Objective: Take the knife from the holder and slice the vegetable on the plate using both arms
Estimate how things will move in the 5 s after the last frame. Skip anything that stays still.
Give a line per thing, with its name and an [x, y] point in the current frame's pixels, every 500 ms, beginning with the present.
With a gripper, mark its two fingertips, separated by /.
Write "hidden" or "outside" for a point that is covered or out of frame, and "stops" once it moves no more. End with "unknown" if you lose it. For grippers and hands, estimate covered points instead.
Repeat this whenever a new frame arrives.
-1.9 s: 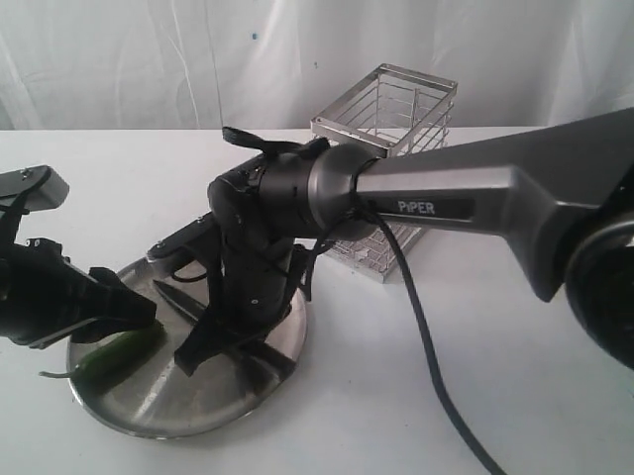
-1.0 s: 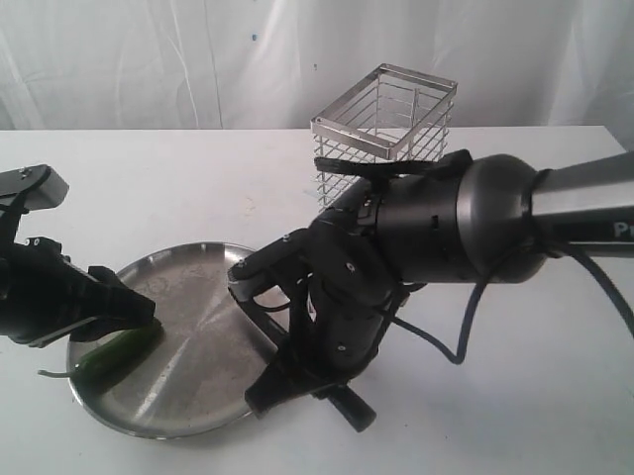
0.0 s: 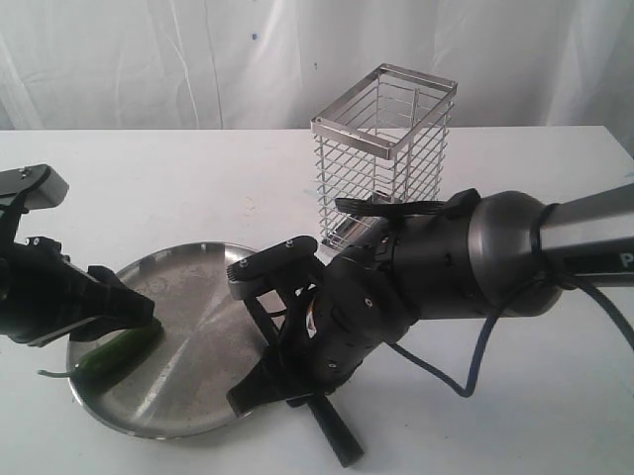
robot's left gripper: [117, 312]/[162, 307] [116, 314]/[160, 310] [117, 319]/[161, 317] [115, 321]/[159, 319] [102, 346]/[147, 344] [100, 341]/[146, 339] [100, 340]/[146, 338] [100, 339]/[146, 337] [111, 368]/[166, 361] [116, 361]/[170, 354] [115, 357]/[170, 349]
robot's right gripper: [279, 390]/[310, 370] [297, 380]/[333, 356] [335, 398]/[359, 375] [317, 378]/[341, 364] [311, 396]/[332, 386] [306, 406]/[325, 396] [298, 408]/[316, 398] [290, 418]/[309, 411] [287, 412]/[309, 409] [318, 436]/[346, 429] [317, 447]/[349, 432]

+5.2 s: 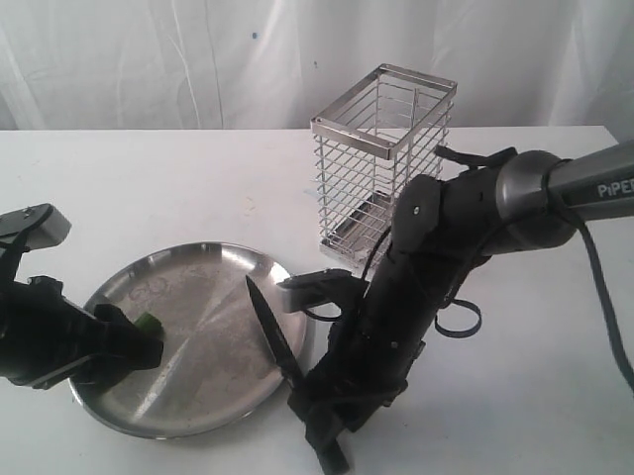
black knife: [294, 377] [298, 377] [301, 373] [286, 340] [261, 311] [247, 309] [247, 326] [248, 334] stops
green pepper: [117, 351] [117, 351] [114, 352] [102, 356] stops
round steel plate: [187, 339] [187, 339] [184, 338] [171, 334] stops
robot's right gripper: [319, 455]/[352, 434] [312, 444]/[343, 424] [317, 427]/[335, 415] [297, 379]/[314, 367] [277, 350]/[294, 338] [262, 356]/[279, 344] [250, 351]/[275, 334] [247, 342]/[274, 324] [275, 296]/[306, 289] [289, 344]/[313, 340] [276, 355]/[300, 353]

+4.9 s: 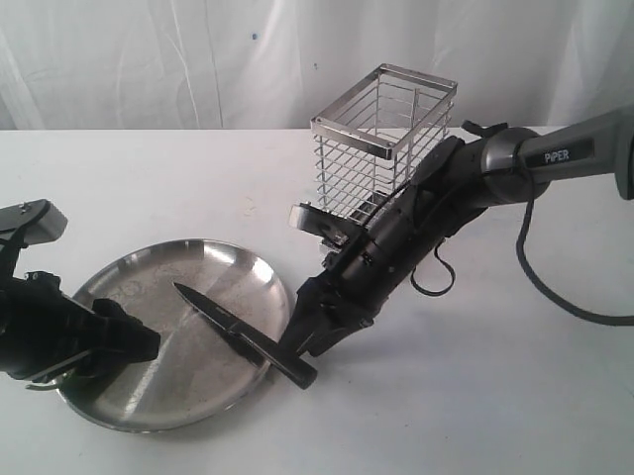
black knife: [247, 334] [247, 334] [247, 334] [228, 306] [246, 304] [209, 298] [194, 308] [189, 322] [189, 330] stops
robot's left gripper: [112, 349]/[167, 340] [110, 345]/[165, 337] [109, 342]/[164, 334] [109, 342]/[164, 334] [109, 343]/[164, 334] [90, 276]/[146, 271] [62, 286]/[120, 282] [68, 322]/[126, 315] [67, 315]/[125, 307] [102, 296]/[108, 294] [127, 287]/[131, 286]
robot's right gripper: [280, 355]/[304, 352] [276, 368]/[298, 368] [270, 376]/[288, 377] [275, 362]/[285, 361] [308, 330]/[318, 324] [273, 331]/[285, 319] [240, 356]/[252, 339] [246, 352]/[258, 336] [247, 367]/[259, 350] stops

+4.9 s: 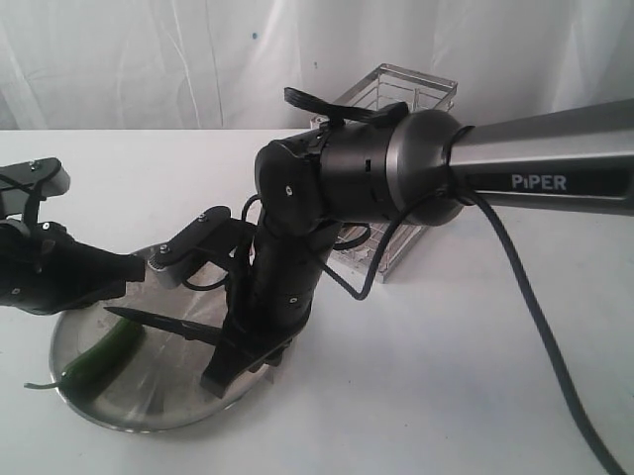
black knife: [189, 330] [189, 330] [189, 330] [189, 330] [189, 328] [189, 328] [191, 331] [191, 332] [191, 332] [192, 340] [195, 343]
robot's left gripper: [127, 285]/[130, 284] [125, 282]/[129, 282] [139, 273]/[143, 272] [101, 285]/[104, 284] [125, 251]/[128, 250] [131, 293]/[133, 292] [133, 289]/[136, 288] [142, 291]/[145, 290] [156, 304]/[159, 303] [152, 342]/[154, 341] [139, 257]/[142, 256]
robot's right gripper: [246, 366]/[258, 349] [246, 365]/[258, 349] [245, 365]/[257, 348] [245, 365]/[257, 348] [244, 363]/[256, 347] [244, 363]/[256, 347] [249, 373]/[261, 357] [249, 373]/[260, 356] [249, 373]/[260, 356] [253, 378]/[264, 361] [255, 382]/[267, 365]

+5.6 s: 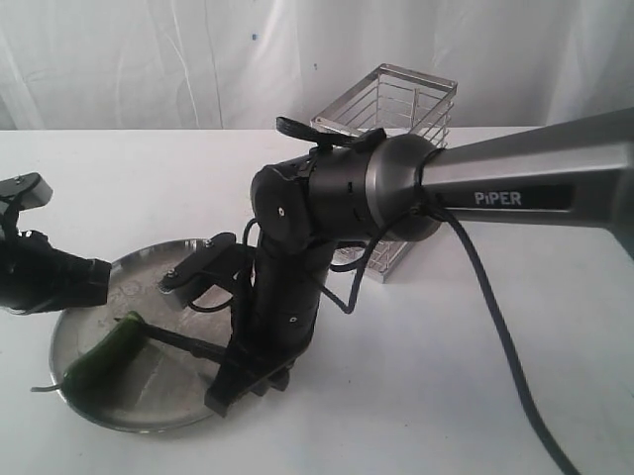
black knife: [197, 347] [184, 345] [174, 350] [179, 352] [181, 353] [190, 354] [208, 357] [213, 330] [245, 254] [242, 236] [237, 222]
green pepper: [104, 357] [98, 359] [89, 367] [97, 370] [128, 377] [149, 382] [153, 386] [157, 391] stops
round steel plate: [169, 334] [168, 336] [163, 344] [168, 347] [182, 348] [192, 349] [197, 352] [203, 354] stops
robot's left gripper: [110, 296]/[113, 295] [111, 302]/[114, 302] [107, 303]/[110, 303] [94, 339]/[97, 339] [105, 366]/[108, 367] [128, 372]/[131, 373] [113, 358]/[117, 358] [109, 333]/[112, 334] [130, 386]/[184, 381] [124, 378]/[183, 377] [98, 369]/[162, 365]
robot's right gripper: [254, 392]/[265, 375] [228, 382]/[240, 366] [239, 401]/[250, 384] [242, 401]/[252, 384] [243, 402]/[254, 385] [257, 401]/[267, 384] [281, 400]/[289, 382] [286, 364]/[294, 346] [311, 296]/[321, 279] [311, 275]/[322, 258] [303, 266]/[313, 249]

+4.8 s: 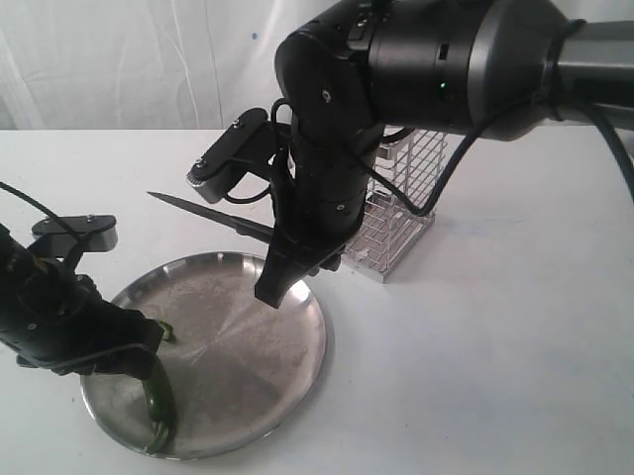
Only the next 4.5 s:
black knife: [241, 226] [231, 217] [229, 216] [243, 236] [257, 255] [268, 275] [265, 297] [258, 298] [251, 299] [251, 296]
green pepper: [158, 393] [158, 393] [160, 393] [150, 391] [141, 390] [136, 391] [147, 401] [147, 401] [147, 401] [157, 378]
robot's left gripper: [99, 369]/[162, 365] [124, 372]/[187, 369] [127, 384]/[188, 381] [138, 385]/[174, 386] [130, 348]/[161, 362] [117, 391]/[159, 407] [106, 315]/[164, 334] [97, 346]/[145, 381] [138, 370]/[178, 408] [152, 375]/[179, 392]
robot's right gripper: [307, 269]/[318, 253] [300, 263]/[310, 246] [298, 261]/[309, 245] [295, 253]/[305, 237] [315, 280]/[325, 264] [324, 314]/[336, 297] [325, 352]/[337, 335] [310, 362]/[323, 344] [307, 356]/[320, 338] [307, 356]/[320, 338]

